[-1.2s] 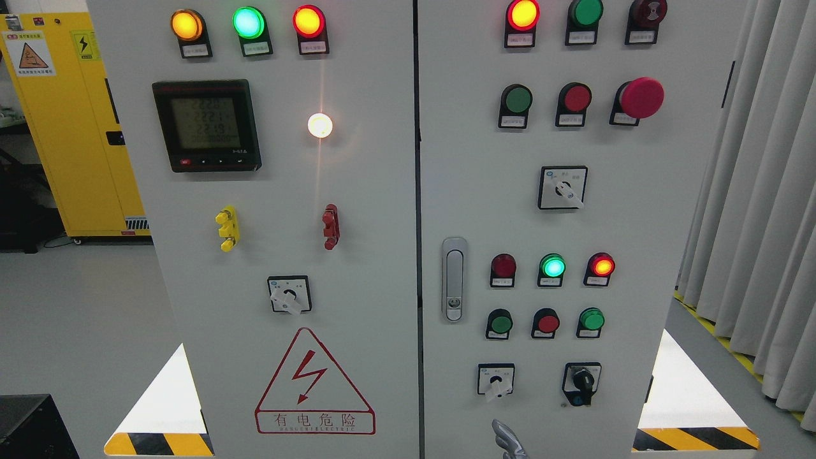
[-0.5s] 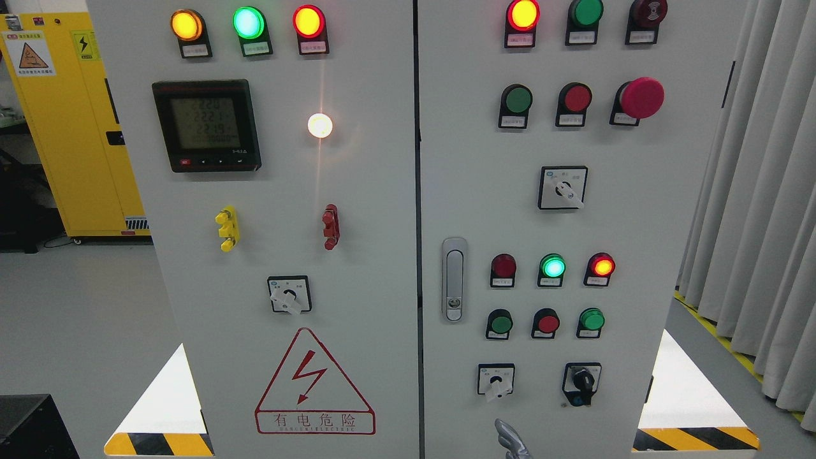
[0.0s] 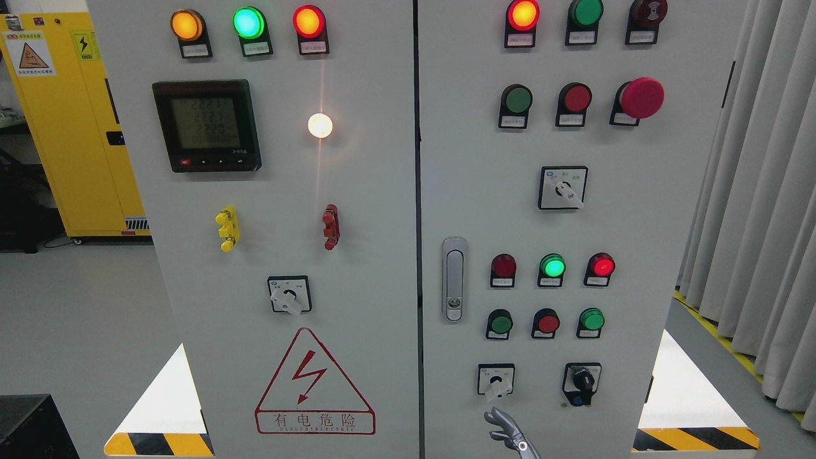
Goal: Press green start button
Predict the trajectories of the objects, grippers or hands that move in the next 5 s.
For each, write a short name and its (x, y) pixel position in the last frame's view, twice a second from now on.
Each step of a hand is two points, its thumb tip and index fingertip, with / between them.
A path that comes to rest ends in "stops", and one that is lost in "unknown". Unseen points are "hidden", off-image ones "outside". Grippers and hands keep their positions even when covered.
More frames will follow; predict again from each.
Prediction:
right robot hand: (482, 458)/(492, 409) (472, 444)/(483, 368) (481, 405)/(481, 338) (489, 394)/(486, 333) (501, 389)/(499, 331) (507, 382)/(507, 327) (507, 380)/(506, 326) (506, 379)/(505, 325) (505, 380)/(504, 325) (505, 378)/(507, 325) (507, 386)/(506, 329)

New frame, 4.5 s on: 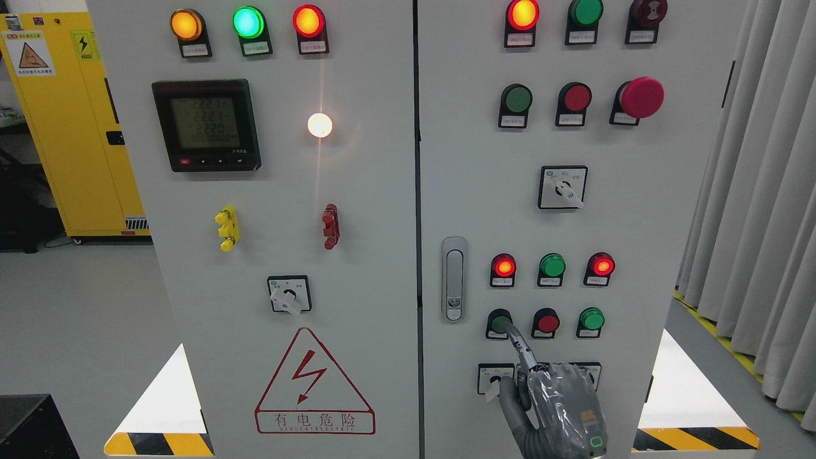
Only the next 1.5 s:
right robot hand: (505, 377)/(507, 325) (507, 386)/(506, 329) (502, 409)/(513, 345) (497, 428)/(519, 358)

